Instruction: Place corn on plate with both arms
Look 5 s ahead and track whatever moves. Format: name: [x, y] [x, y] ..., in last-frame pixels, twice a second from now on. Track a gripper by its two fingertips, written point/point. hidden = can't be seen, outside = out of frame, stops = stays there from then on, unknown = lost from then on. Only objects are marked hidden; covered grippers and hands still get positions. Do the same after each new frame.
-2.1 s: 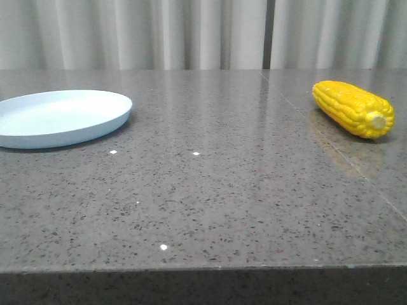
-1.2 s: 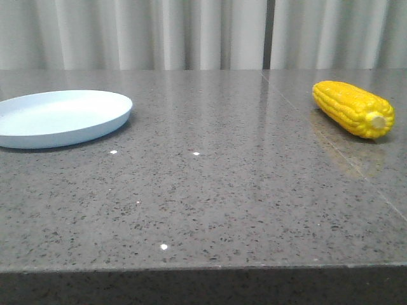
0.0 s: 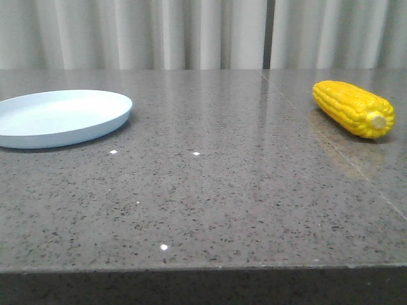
light blue plate: [56, 118] [56, 118] [56, 118] [56, 118] [56, 118] [69, 113] [98, 105] [160, 104] [165, 126] stops
robot's left gripper: outside outside outside outside outside outside [35, 87]/[36, 87] [92, 93]/[93, 92] [88, 106]/[108, 98] [7, 18]/[26, 14] outside

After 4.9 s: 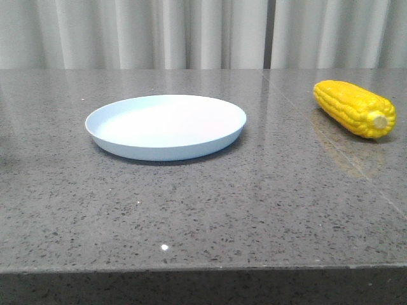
yellow corn cob: [354, 109] [354, 109] [354, 109] [354, 109] [354, 109] [354, 109] [354, 109] [355, 97] [260, 45] [186, 96] [180, 111]
robot's right gripper: outside outside outside outside outside [376, 32]/outside [329, 99]/[369, 106] [334, 96]/[363, 101] [240, 36]/[272, 43] [160, 86]/[195, 93] [158, 99]/[199, 105]

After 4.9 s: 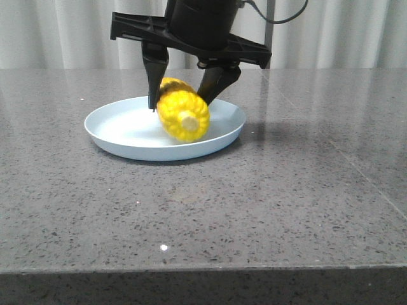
yellow corn cob: [181, 110] [173, 114] stops
robot's right gripper: [160, 99]/[197, 105] [166, 36]/[214, 50] outside outside outside outside stops

